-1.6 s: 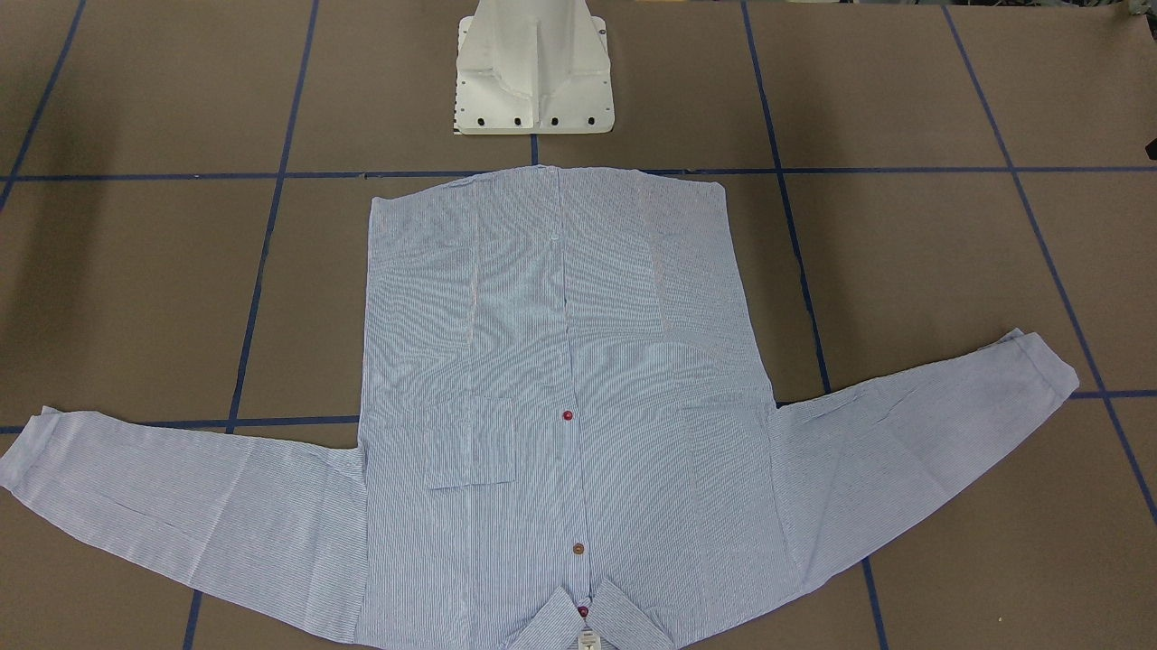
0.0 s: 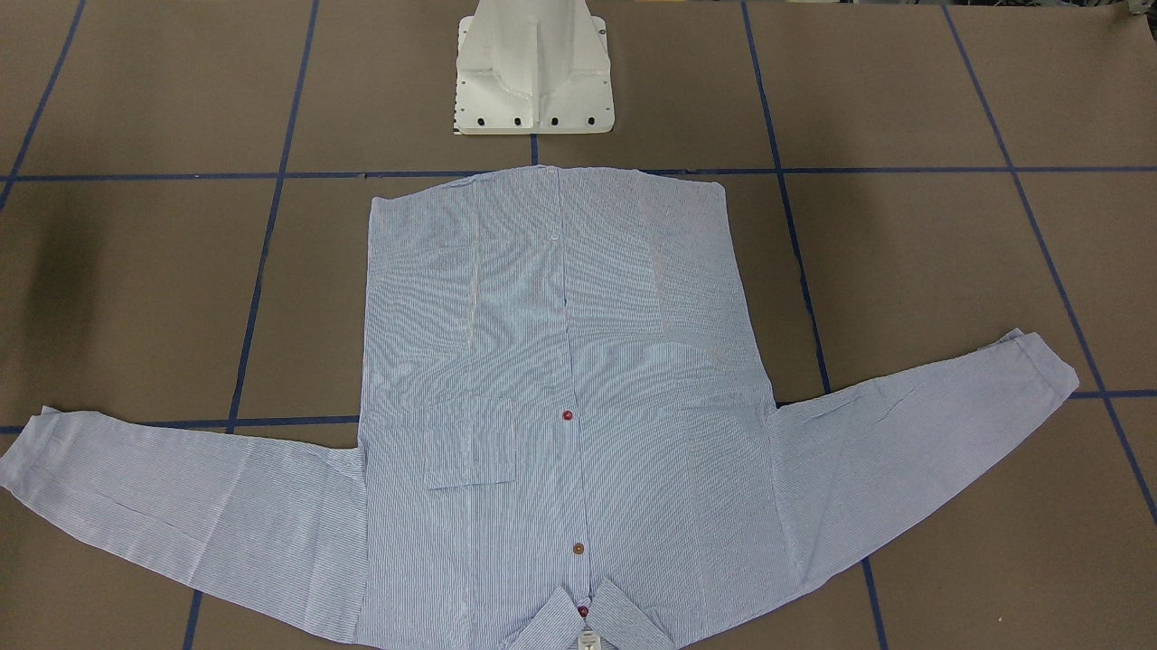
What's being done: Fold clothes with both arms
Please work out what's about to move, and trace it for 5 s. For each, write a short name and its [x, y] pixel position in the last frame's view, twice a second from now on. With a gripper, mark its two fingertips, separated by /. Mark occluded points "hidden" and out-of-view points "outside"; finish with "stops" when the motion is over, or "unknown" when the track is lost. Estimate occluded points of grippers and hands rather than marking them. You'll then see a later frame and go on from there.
light blue striped shirt: [548, 439] [548, 439] [548, 439] [548, 439] [548, 439] [548, 439] [551, 439] [556, 438] [577, 435] [596, 430] [610, 426]
robot's right gripper: outside [25, 410]/outside [53, 412]/outside [57, 416]/[16, 424] [68, 418]/[28, 425] [71, 418]/[35, 424] [68, 422]/[63, 423] [111, 438]/[108, 438] [276, 447]/[273, 447] [489, 445]/[485, 446] [589, 419]/[586, 420]

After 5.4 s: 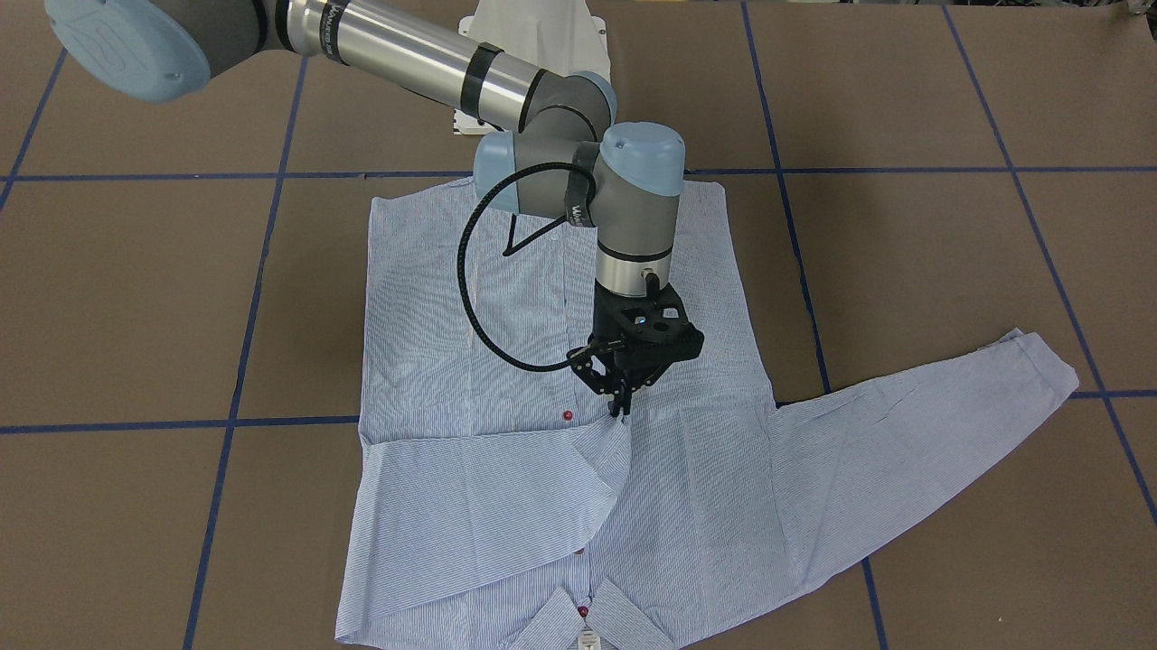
robot's left gripper: outside outside outside outside outside outside/[1155, 322] [1153, 356]/[1089, 345] [1087, 344]/[1035, 337] [1060, 340]/[1014, 336] [1049, 340]/[1011, 337] [1028, 341]/[1009, 340]
robot's right gripper: [620, 412]/[617, 413] [679, 403]/[632, 411] [682, 411]/[614, 424] [603, 459]/[525, 477] [420, 467]/[333, 494] [196, 406]/[102, 441] [161, 388]/[68, 421] stops

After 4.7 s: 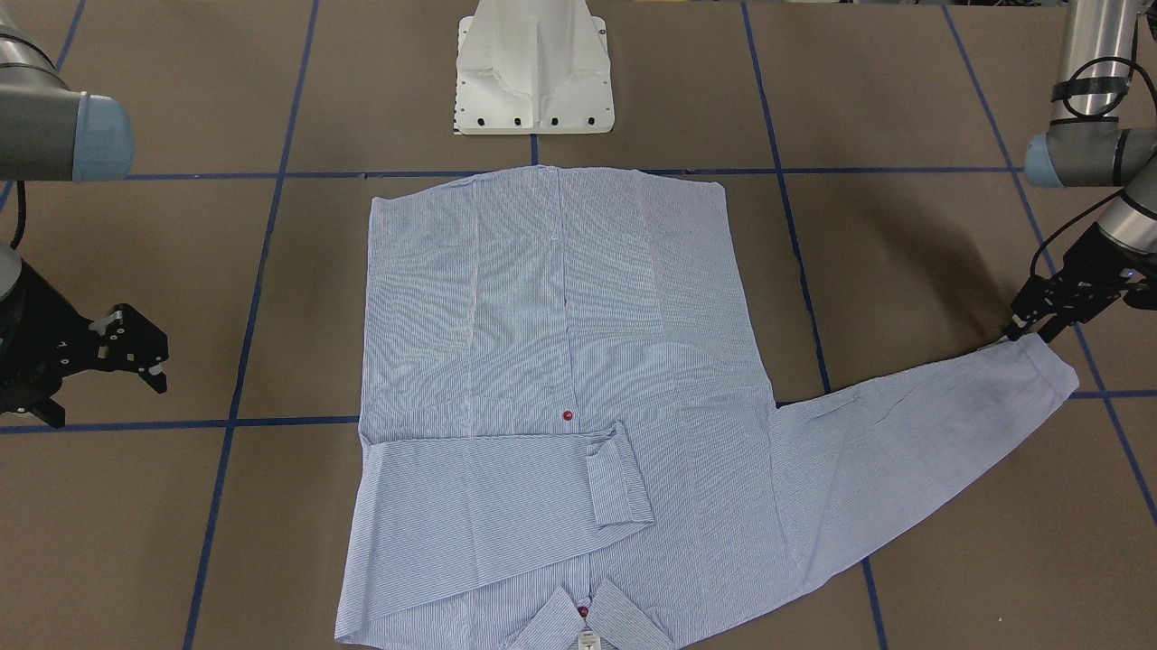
light blue striped shirt: [613, 426] [612, 426] [610, 426] [606, 426] [587, 425] [577, 423] [570, 422] stops
robot's left gripper: [1043, 340]/[1009, 338] [1018, 340]/[1014, 340] [1001, 336]/[1000, 336] [958, 359]/[956, 359] [792, 380]/[790, 380] [640, 390]/[638, 390] [563, 394]/[560, 395] [509, 382]/[507, 382] [491, 374]/[488, 375] [504, 376]/[502, 376] [491, 352]/[489, 352]

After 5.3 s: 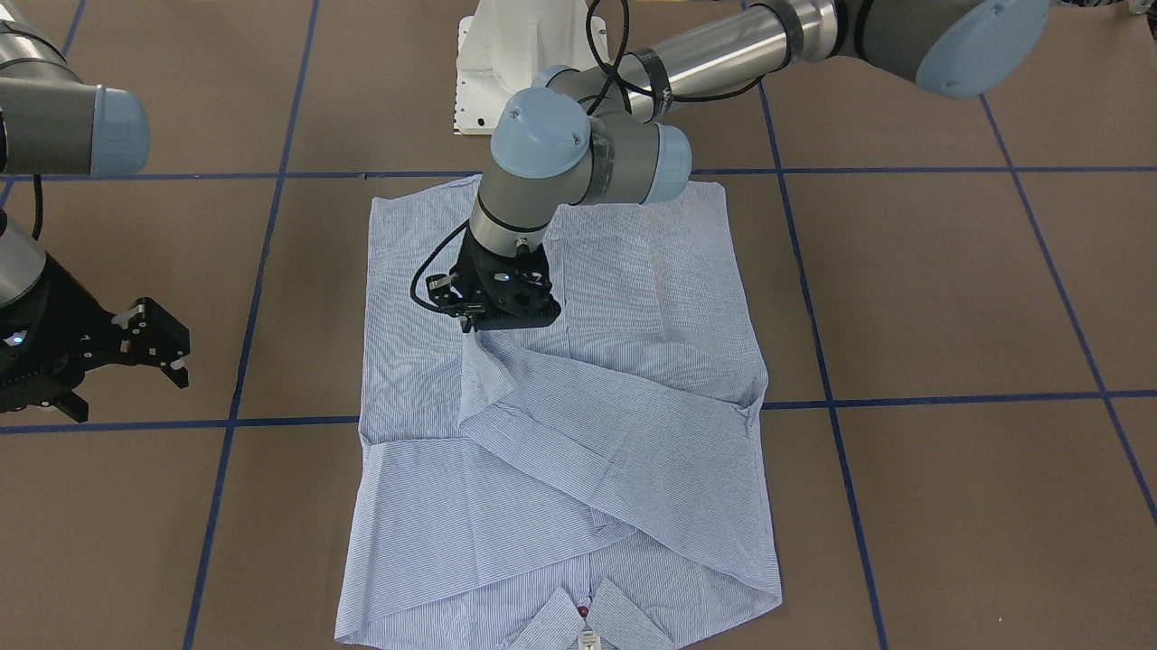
robot's left gripper: [470, 329]/[467, 329] [475, 307]/[422, 305] [555, 285]/[491, 276] [668, 236]/[606, 221] [730, 210]/[673, 199] [740, 194]/[688, 189] [738, 198]/[695, 195] [732, 198]/[699, 197] [733, 198]/[703, 198] [729, 198]/[703, 197] [724, 197]/[708, 197]
robot's right gripper: [184, 383]/[92, 414] [216, 375]/[127, 405] [327, 309]/[248, 326] [383, 206]/[317, 214] [386, 175]/[324, 180] stops

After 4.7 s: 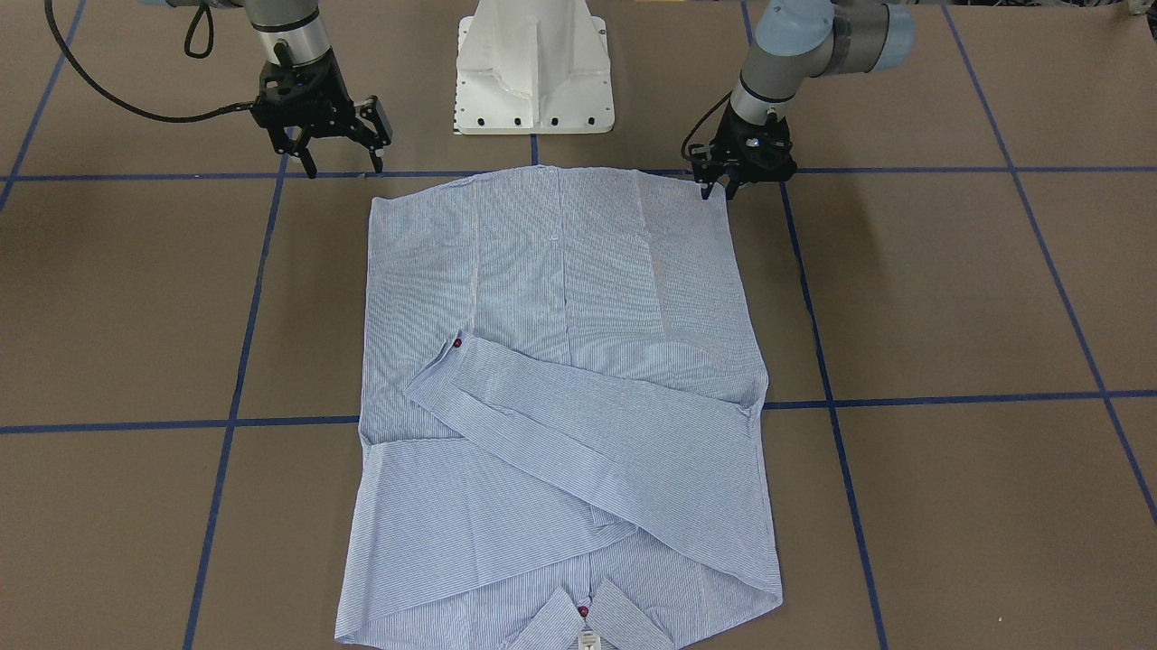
robot's right gripper: [378, 172]/[317, 178] [377, 172]/[316, 177] [358, 171]/[299, 179] [378, 191]/[323, 195] [393, 198]/[346, 200] [388, 202]/[358, 204] [391, 199]/[365, 201] [380, 202]/[372, 203] stops

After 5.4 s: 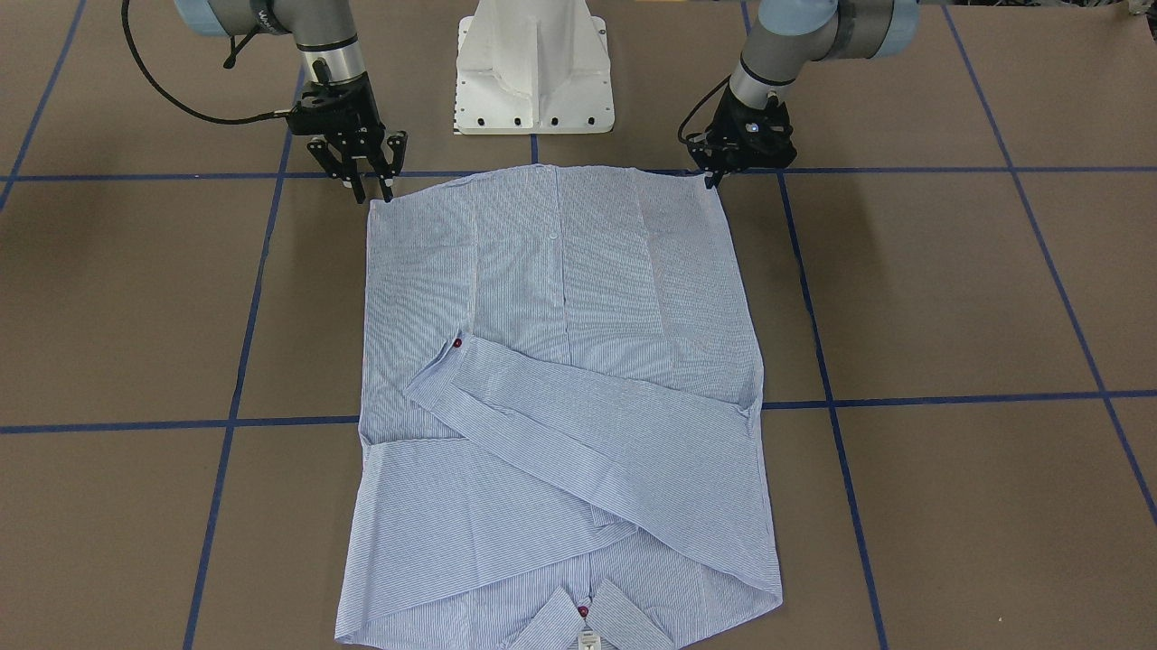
light blue striped shirt: [560, 421] [560, 421] [560, 421] [560, 421] [560, 421] [560, 421] [556, 388] [548, 331] [541, 275] [543, 308] [545, 341]
robot's left gripper: [710, 187]/[709, 187] [709, 186]/[708, 186] [709, 186]/[708, 186] [709, 186]/[709, 186] [710, 186]/[709, 186] [710, 186]/[709, 186] [703, 163]/[702, 163] [705, 45]/[704, 45] [701, 67]/[700, 67] [728, 211]/[728, 211] [761, 293]/[760, 293]
robot's right gripper: [389, 202]/[364, 203] [384, 207]/[363, 208] [382, 208]/[364, 209] [381, 208]/[367, 208] [382, 208]/[373, 208] [378, 208]/[378, 208] [371, 181]/[370, 181] [318, 74]/[318, 74] [341, 122]/[340, 122] [321, 262]/[320, 262] [319, 368]/[318, 368]

